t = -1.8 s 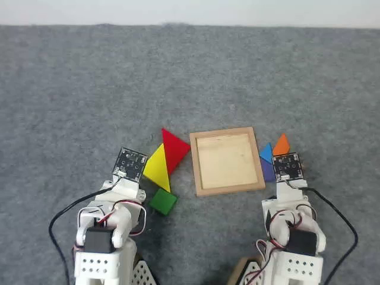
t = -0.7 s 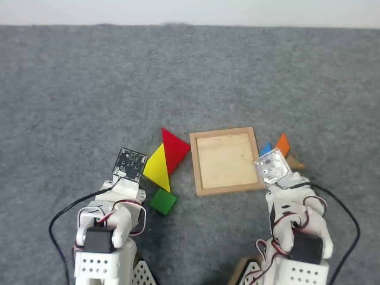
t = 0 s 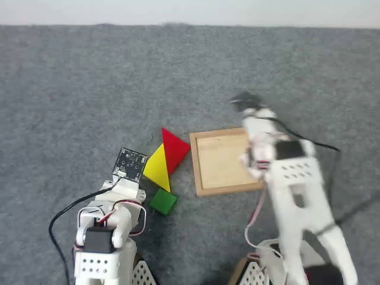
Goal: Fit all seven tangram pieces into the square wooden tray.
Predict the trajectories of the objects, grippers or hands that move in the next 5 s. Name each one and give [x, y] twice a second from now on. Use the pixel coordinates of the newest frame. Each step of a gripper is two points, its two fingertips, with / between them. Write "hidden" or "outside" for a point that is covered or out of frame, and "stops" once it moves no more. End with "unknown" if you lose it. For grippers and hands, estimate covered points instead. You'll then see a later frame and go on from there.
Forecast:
yellow triangle: [159, 169] [159, 169] [159, 169] [159, 169] [159, 169] [156, 169] [150, 171] [148, 168] [157, 156] [175, 158] [193, 159]
green square: [163, 202] [163, 202] [163, 202] [163, 202] [163, 202] [161, 204] [159, 208] [158, 211] stops
left gripper: [123, 194]/[128, 195] [123, 194]/[128, 195] [118, 190]/[123, 192] [122, 167]/[140, 174] [133, 160]/[161, 172] [139, 164]/[166, 176] [140, 164]/[162, 173] [146, 158]/[160, 163] [158, 144]/[169, 149] [174, 145]/[185, 147] [190, 145]/[200, 145]
right gripper: [254, 148]/[259, 147] [265, 158]/[271, 157] [278, 180]/[283, 179] [284, 190]/[289, 189] stops

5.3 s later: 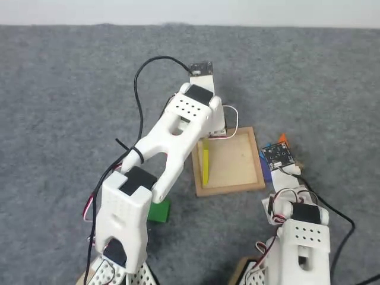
yellow triangle: [205, 160] [205, 160] [205, 160] [208, 160] [216, 160] [213, 162] [209, 162] stops
red triangle: hidden [174, 148] [174, 148] [174, 148] [174, 148] [174, 148] [174, 148] [174, 148] [174, 149] [172, 149] [165, 146]
left gripper: [201, 145]/[210, 144] [212, 139]/[221, 139] [203, 131]/[210, 131] [195, 143]/[202, 143] [212, 148]/[218, 150] [224, 153]/[230, 155] [216, 152]/[222, 154] [205, 141]/[211, 144] [171, 133]/[189, 139] [162, 141]/[188, 150] [153, 140]/[177, 147]

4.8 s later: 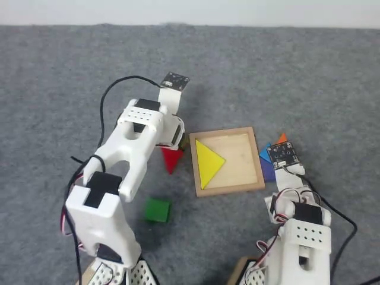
red triangle: [170, 148] [159, 144] [158, 143] [149, 139] [141, 136] [141, 135] [142, 137] [146, 145] [151, 154] stops
left gripper: [159, 141]/[183, 150] [145, 138]/[170, 144] [143, 137]/[172, 138] [134, 141]/[164, 143] [126, 142]/[157, 143] [126, 131]/[160, 126] [127, 129]/[160, 123] [135, 134]/[163, 137] [143, 139]/[166, 151] [142, 151]/[165, 170] [140, 151]/[163, 168]

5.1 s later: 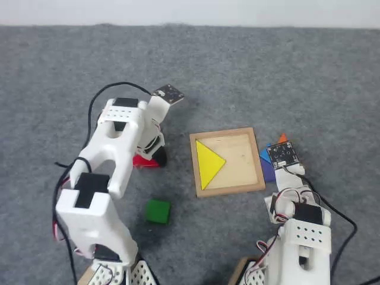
red triangle: [149, 156] [147, 154] [145, 154] [144, 154] [144, 153] [156, 144] [167, 137] [170, 134] [174, 131] [176, 128] [175, 127]
left gripper: [140, 150]/[163, 166] [137, 149]/[158, 164] [144, 155]/[166, 173] [140, 154]/[163, 171] [124, 138]/[147, 153] [130, 139]/[148, 154] [137, 139]/[152, 154] [148, 135]/[165, 151] [159, 130]/[177, 147] [153, 128]/[163, 146] [164, 100]/[181, 110]

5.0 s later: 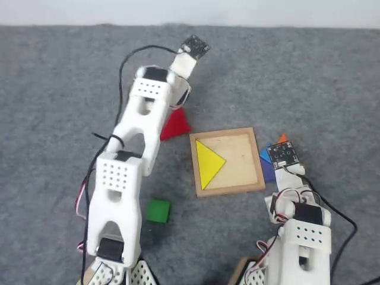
red triangle: [175, 127] [158, 150] [140, 173] [134, 182] [134, 181] [148, 178] [165, 174] [169, 171] stops
left gripper: [164, 100]/[181, 110] [152, 115]/[167, 129] [140, 130]/[154, 147] [130, 150]/[144, 168] [122, 173]/[138, 191] [131, 178]/[147, 196] [140, 172]/[153, 190] [158, 171]/[173, 189] [149, 164]/[165, 182] [132, 155]/[150, 172] [115, 145]/[135, 163]
right gripper: [286, 191]/[290, 190] [286, 191]/[290, 190] [286, 191]/[290, 190] [286, 191]/[290, 190] [286, 191]/[290, 190] [286, 191]/[290, 190] [286, 191]/[290, 190] [286, 191]/[290, 190] [283, 187]/[288, 186] [280, 182]/[286, 180] [277, 178]/[283, 175]

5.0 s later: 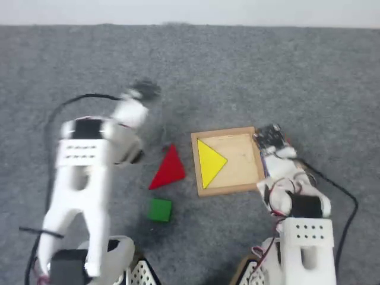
left gripper: [115, 145]/[135, 163] [80, 159]/[105, 163] [46, 172]/[74, 163] [39, 175]/[68, 163] stops
right gripper: [277, 178]/[283, 175] [224, 173]/[241, 175] [171, 169]/[198, 175] [160, 167]/[189, 175] [159, 166]/[189, 173] [159, 166]/[190, 173] [159, 168]/[189, 175] [160, 170]/[187, 176] [160, 170]/[185, 176] [161, 175]/[185, 170] [163, 177]/[185, 166]

